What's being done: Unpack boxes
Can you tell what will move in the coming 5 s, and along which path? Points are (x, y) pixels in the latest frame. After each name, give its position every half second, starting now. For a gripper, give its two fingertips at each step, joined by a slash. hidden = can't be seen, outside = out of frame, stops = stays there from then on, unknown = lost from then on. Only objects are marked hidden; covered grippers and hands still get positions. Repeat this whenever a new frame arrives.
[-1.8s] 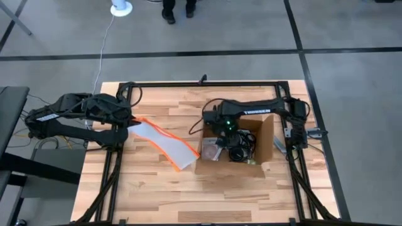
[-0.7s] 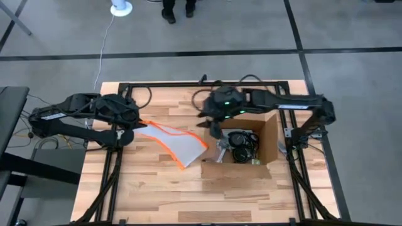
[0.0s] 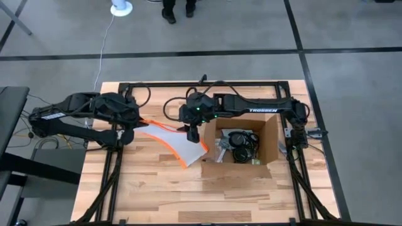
white mesh pouch with orange trim: (175, 142) (177, 136) (180, 138) (185, 136) (188, 135) (189, 135) (190, 134) (191, 134) (186, 133) (180, 133) (179, 133)
left gripper: (148, 124)/(148, 126) (148, 123)/(148, 124) (153, 128)/(153, 129) (160, 117)/(160, 124) (168, 117)/(164, 128) (172, 115)/(170, 127) (175, 117)/(173, 128) (177, 118)/(175, 128) (173, 122)/(170, 132) (165, 127)/(163, 136) (163, 126)/(161, 135)
right gripper: (179, 120)/(177, 130) (183, 126)/(182, 127) (187, 124)/(186, 126) (187, 124)/(186, 126) (187, 121)/(186, 123) (187, 121)/(186, 123) (187, 121)/(187, 123) (187, 121)/(187, 123) (188, 120)/(188, 122) (190, 116)/(189, 118) (191, 106)/(190, 109)

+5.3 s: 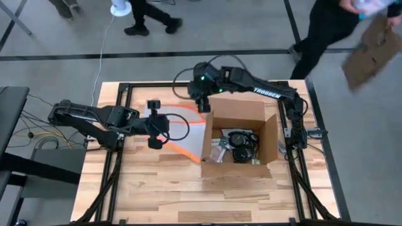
white mesh pouch with orange trim: (178, 129) (178, 126) (178, 126) (180, 124) (182, 122) (184, 121) (186, 125) (188, 129) (187, 131) (182, 129) (178, 129)
left gripper: (163, 124)/(163, 131) (167, 123)/(167, 125) (168, 123)/(168, 125) (167, 117)/(167, 119) (166, 110)/(166, 112) (165, 105)/(165, 107) (169, 108)/(169, 110) (173, 110)/(173, 112) (173, 111)/(173, 113) (171, 110)/(170, 112) (169, 110)/(169, 112)
right gripper: (192, 97)/(191, 100) (193, 91)/(192, 101) (189, 99)/(188, 108) (187, 102)/(185, 112) (186, 105)/(184, 114) (185, 107)/(183, 117) (184, 110)/(183, 118) (184, 113)/(183, 119) (184, 113)/(184, 119) (185, 109)/(186, 119) (193, 110)/(194, 122)

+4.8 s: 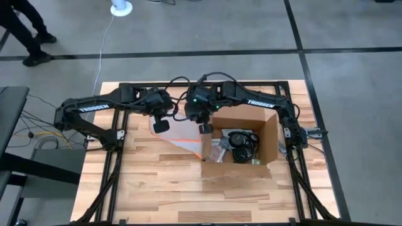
white mesh pouch with orange trim: (179, 127) (176, 131) (173, 135) (171, 138) stops
left gripper: (170, 109)/(170, 111) (166, 111)/(166, 113) (162, 113)/(162, 115) (158, 115)/(158, 117) stops
right gripper: (187, 106)/(188, 117) (201, 117)/(203, 128) (215, 128)/(217, 139) (229, 138)/(231, 149) (231, 138)/(233, 149) (233, 138)/(235, 148) (232, 137)/(235, 148) (229, 131)/(231, 141) (229, 132)/(230, 143) (229, 141)/(231, 152) (230, 147)/(233, 157)

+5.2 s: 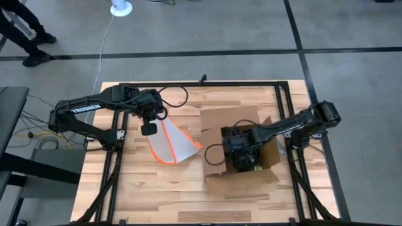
black wired headphones: (244, 155) (243, 156) (242, 157) (242, 156) (242, 154) (242, 154) (240, 154) (238, 154) (241, 150) (246, 143) (247, 140)
gray metal tool: hidden hidden hidden hidden (220, 158) (220, 157) hidden hidden hidden (229, 150) (251, 144)
small green and white packet: (258, 168) (256, 169) (255, 171) (255, 170) (254, 168) (253, 168) (251, 169) (249, 169) (251, 169) (255, 169) (255, 168)
right gripper: (231, 149)/(234, 158) (229, 149)/(232, 158) (227, 149)/(230, 158) (226, 147)/(229, 157) (222, 144)/(225, 156) (221, 145)/(224, 156) (222, 148)/(224, 156) (222, 150)/(224, 155) (222, 149)/(223, 152) (228, 144)/(229, 147) (241, 141)/(242, 144)

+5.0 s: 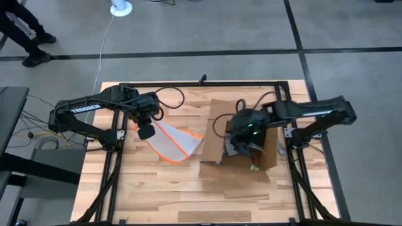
white mesh pouch with orange trim: (170, 141) (171, 142) (171, 143) (170, 140) (165, 134) (166, 133) (169, 133) stops
black wired headphones: (247, 140) (247, 140) (247, 140) (247, 140) (247, 140) (247, 140) (247, 140) (247, 140) (247, 141) (242, 141) (232, 137)
gray metal tool: (251, 144) (205, 146) (165, 147) (166, 138) (166, 134) (166, 134) (166, 132) stops
left gripper: (153, 120)/(153, 122) (154, 121)/(154, 123) (154, 122)/(154, 124) (154, 125)/(154, 127) (154, 128)/(154, 130) (155, 128)/(155, 130) (155, 125)/(155, 127) stops
right gripper: (241, 141)/(242, 144) (194, 139)/(195, 142) (153, 140)/(154, 143) (163, 137)/(163, 140) (164, 131)/(164, 139) (183, 122)/(183, 134) (209, 126)/(210, 138) (228, 136)/(231, 147) (236, 146)/(240, 154) (237, 144)/(239, 150) (227, 137)/(229, 142)

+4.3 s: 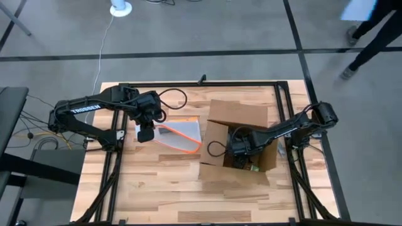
white mesh pouch with orange trim: (170, 134) (170, 134) (171, 135) (171, 135) (171, 136) (171, 136) (171, 137) (166, 138) (150, 132) (143, 134) (147, 134)
black wired headphones: (246, 143) (236, 139) (226, 135) (213, 135) (195, 140) (177, 146) (167, 145) (172, 142) (165, 131) (153, 132) (153, 132)
left gripper: (154, 122)/(154, 124) (154, 122)/(154, 124) (154, 122)/(154, 124) (154, 123)/(154, 125) (154, 124)/(154, 126) (153, 125)/(153, 127) (153, 126)/(153, 128) (153, 131)/(153, 133) (157, 139)/(156, 141) (158, 143)/(157, 144) (162, 147)/(161, 148)
right gripper: (241, 147)/(244, 153) (231, 140)/(233, 145) (220, 132)/(222, 137) (208, 130)/(210, 135) (192, 135)/(195, 140) (177, 141)/(180, 145) (167, 139)/(170, 144) (168, 135)/(170, 140) (164, 128)/(166, 134) (156, 126)/(158, 132) (156, 127)/(159, 133)

